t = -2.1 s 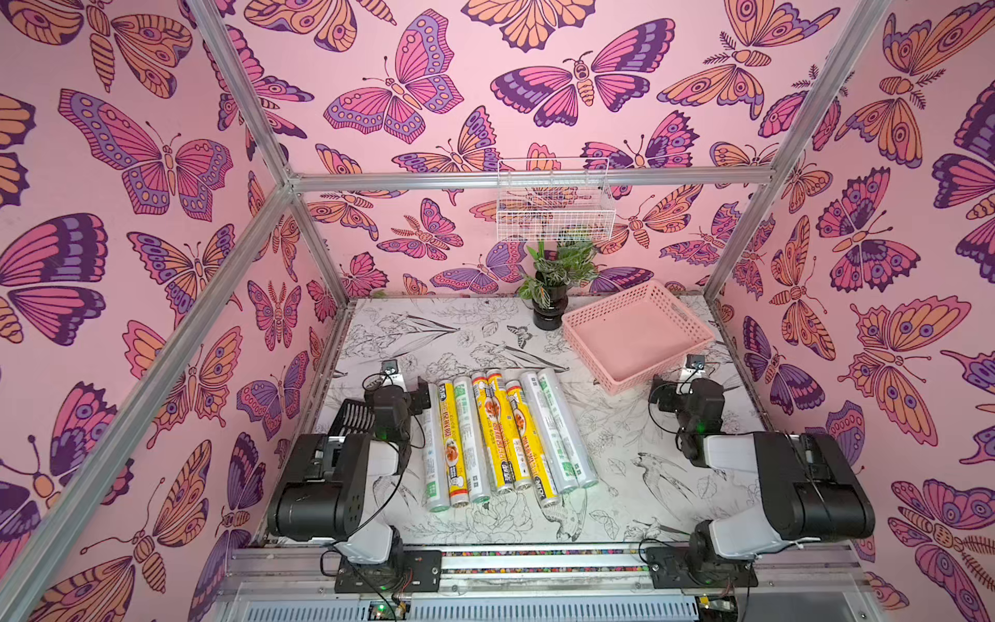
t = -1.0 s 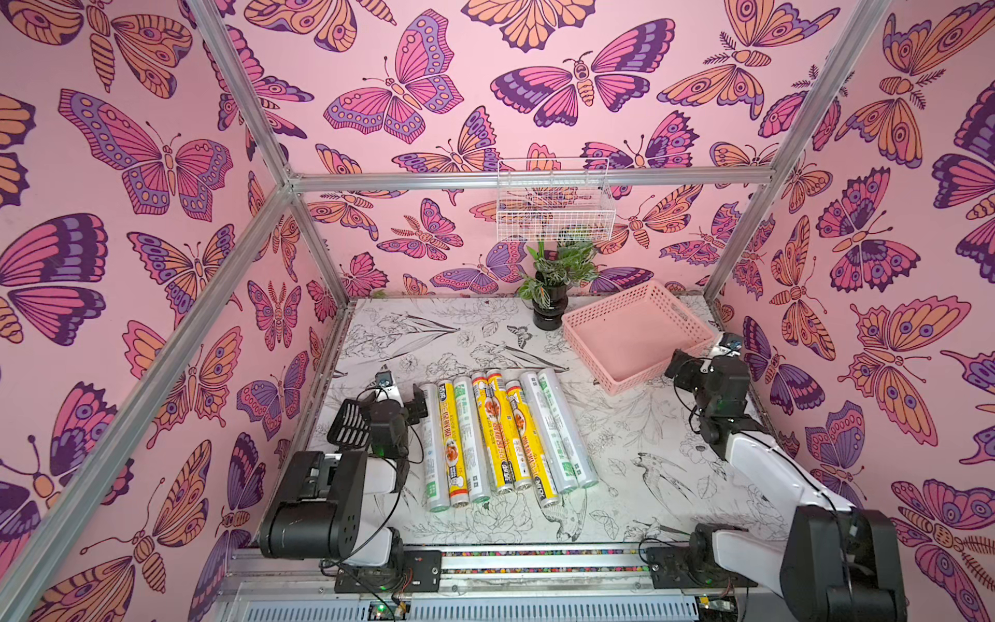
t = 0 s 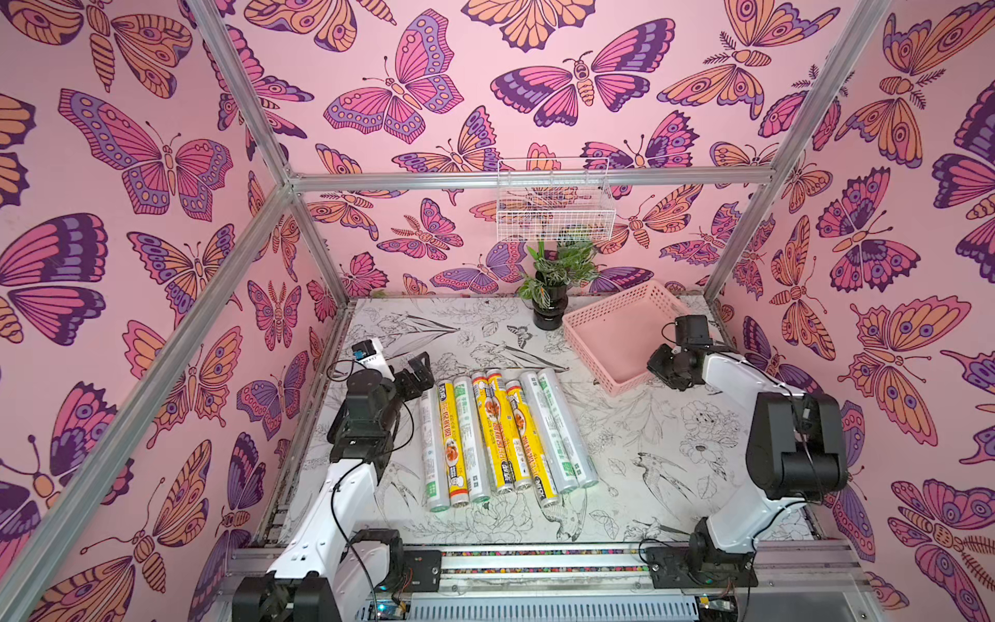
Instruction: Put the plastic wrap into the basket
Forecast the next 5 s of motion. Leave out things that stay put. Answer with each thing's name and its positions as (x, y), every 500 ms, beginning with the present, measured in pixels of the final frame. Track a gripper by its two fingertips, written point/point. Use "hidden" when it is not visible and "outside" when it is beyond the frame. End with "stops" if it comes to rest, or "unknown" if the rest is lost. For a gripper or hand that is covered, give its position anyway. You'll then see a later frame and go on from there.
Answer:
pink plastic basket: (637, 334) (643, 357) (653, 369) (655, 372) (665, 383) (660, 389) (647, 389) stops
left gripper: (412, 361)/(428, 353) (435, 357)/(452, 354) (452, 360)/(467, 358) (468, 361)/(484, 361) (471, 361)/(486, 361) (480, 359)/(495, 364) (485, 358)/(501, 362) (533, 370)/(543, 381) stops
right gripper: (647, 367)/(655, 359) (674, 382)/(680, 375) (673, 368)/(679, 360) (605, 348)/(612, 341) (607, 367)/(613, 361) (602, 406)/(608, 400) (591, 411)/(599, 404) (574, 401)/(585, 393) (554, 411)/(567, 404) (554, 416)/(570, 411) (554, 418)/(571, 413)

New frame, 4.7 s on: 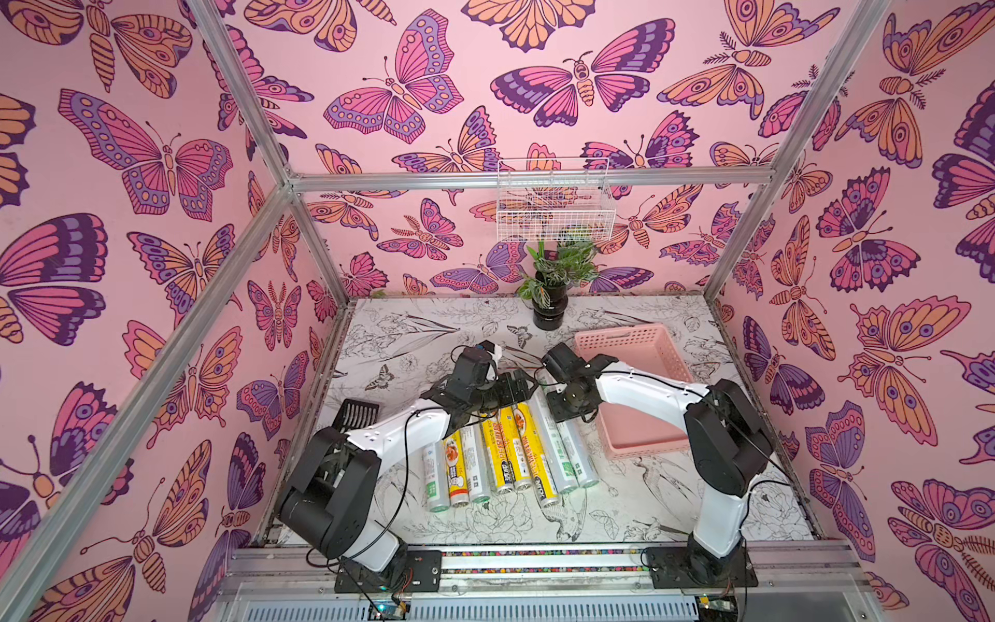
white and green plastic wrap roll: (567, 426) (569, 426) (573, 426) (580, 420) (610, 405) (629, 391) (622, 385) (607, 394) (590, 398) (584, 399) (582, 400)
left gripper: (529, 373)/(538, 386) (530, 373)/(539, 386) (530, 373)/(539, 386) (534, 372)/(543, 383) (558, 369)/(570, 382) (575, 367)/(589, 381) (574, 367)/(588, 381) (574, 367)/(588, 381) (570, 368)/(581, 383) stops
right gripper: (554, 417)/(571, 412) (555, 418)/(572, 414) (559, 421)/(577, 416) (565, 416)/(584, 410) (596, 396)/(614, 391) (615, 379)/(632, 376) (607, 374)/(626, 371) (595, 383)/(613, 380) (579, 387)/(597, 385) stops

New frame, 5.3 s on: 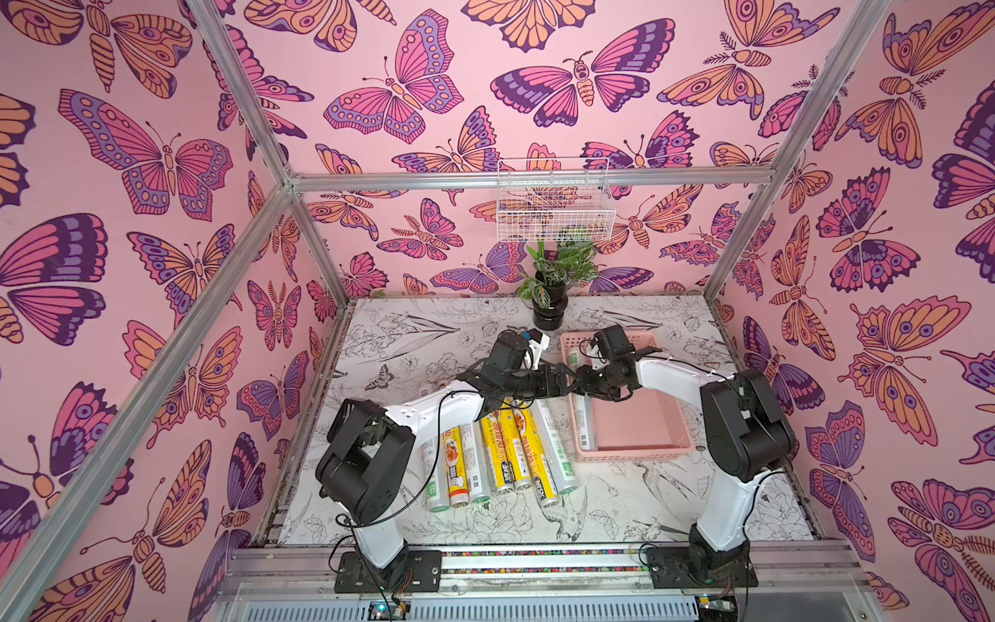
white and green plastic wrap roll: (549, 431) (549, 431) (549, 431) (549, 431) (549, 431) (550, 431) (553, 431) (554, 426) (558, 418) (597, 389) (621, 386)
left gripper: (566, 369)/(577, 384) (564, 368)/(575, 383) (549, 369)/(560, 381) (517, 378)/(527, 390) (510, 383)/(521, 395) (510, 383)/(521, 395) (510, 383)/(521, 395) (511, 381)/(521, 393) (513, 377)/(524, 388) (541, 363)/(552, 374) (580, 365)/(595, 379)
right gripper: (571, 387)/(591, 384) (573, 382)/(591, 376) (572, 378)/(588, 371) (532, 407)/(550, 401) (531, 416)/(552, 411) (535, 421)/(555, 416) (539, 423)/(558, 418) (540, 418)/(559, 413) (544, 408)/(563, 404) (586, 377)/(605, 374) (611, 370)/(629, 369)

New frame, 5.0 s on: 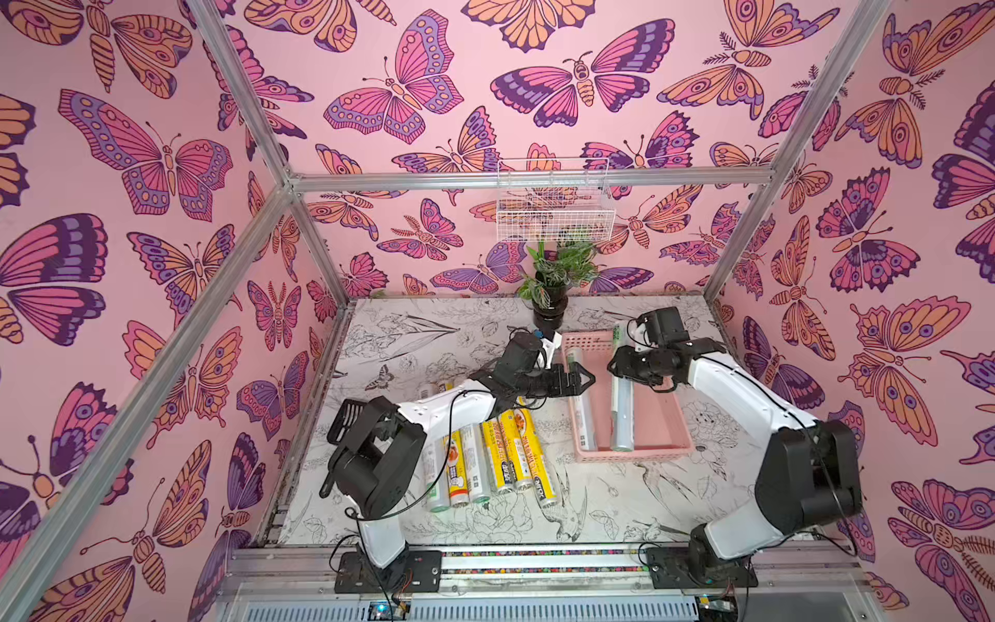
white and green plastic wrap roll: (622, 386) (615, 391) (609, 395) (606, 397) (600, 397) (599, 397) (593, 397) stops
left gripper: (580, 365)/(595, 379) (580, 366)/(595, 380) (580, 367)/(594, 381) (580, 367)/(594, 381) (580, 367)/(594, 381) (580, 367)/(592, 381) (568, 367)/(580, 381) (564, 367)/(577, 381) (547, 370)/(557, 383) (505, 384)/(516, 394) (485, 397)/(497, 404)
right gripper: (611, 370)/(630, 369) (604, 375)/(622, 374) (597, 380)/(615, 378) (593, 381)/(612, 380) (591, 382)/(609, 381) (594, 381)/(606, 384) (587, 380)/(598, 385) (580, 383)/(591, 387) (585, 370)/(595, 375) (541, 399)/(555, 400) (517, 419)/(534, 416)

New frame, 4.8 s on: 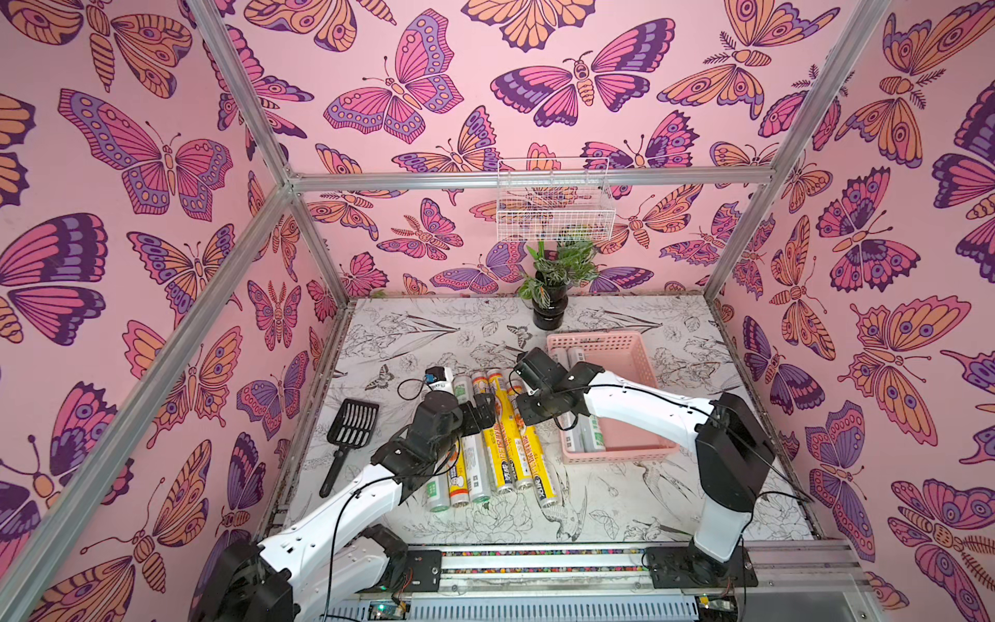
yellow plastic wrap roll: (530, 442) (530, 442) (533, 442) (534, 442) (535, 441) (538, 437) (546, 416) (595, 381) (617, 386) (615, 390) (612, 395)
left gripper: (483, 395)/(496, 403) (487, 400)/(500, 408) (488, 401)/(501, 409) (488, 401)/(501, 409) (488, 401)/(501, 409) (489, 400)/(501, 408) (501, 382)/(514, 391) (550, 370)/(560, 382) (585, 369)/(597, 382) stops
right gripper: (518, 417)/(533, 414) (515, 425)/(535, 420) (518, 430)/(537, 425) (520, 432)/(539, 427) (523, 434)/(541, 429) (526, 431)/(543, 426) (533, 407)/(550, 403) (584, 369)/(601, 369) (606, 368)/(623, 368) (603, 373)/(621, 371) (599, 377)/(618, 375)

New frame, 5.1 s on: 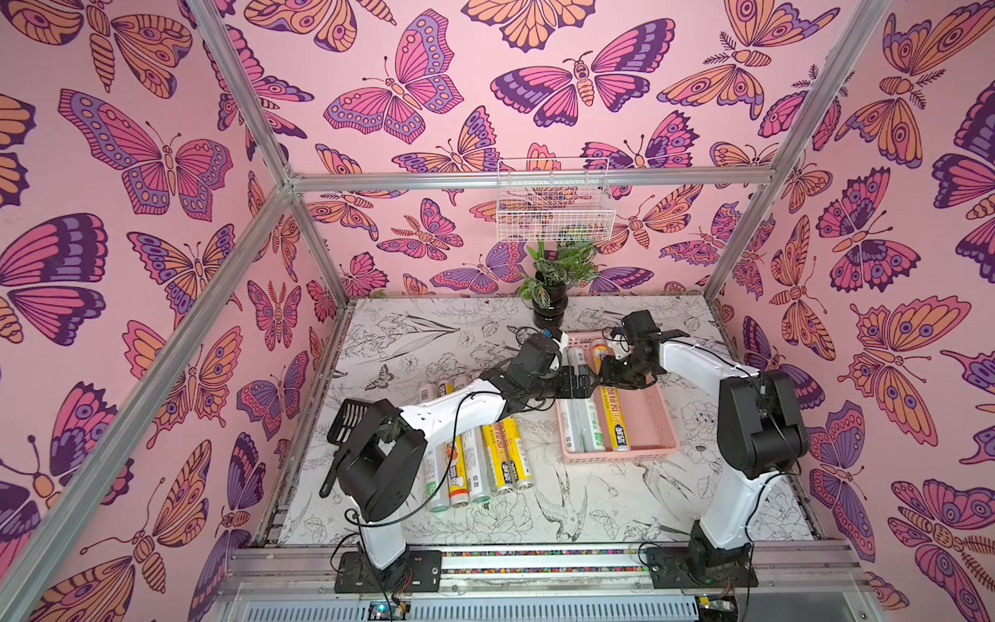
left gripper: (588, 369)/(600, 383) (588, 369)/(600, 383) (588, 369)/(600, 383) (587, 369)/(599, 383) (583, 369)/(593, 383) (565, 372)/(575, 385) (530, 383)/(539, 392) (495, 387)/(506, 394) (470, 391)/(482, 398) (452, 396)/(465, 403) (441, 401)/(455, 409)
right gripper: (599, 378)/(617, 376) (597, 380)/(615, 378) (595, 381)/(614, 379) (594, 379)/(614, 378) (592, 373)/(609, 370) (577, 371)/(593, 365) (549, 384)/(564, 376) (517, 395)/(532, 387) (492, 408)/(508, 400) (474, 421)/(490, 414) (463, 429)/(481, 423)

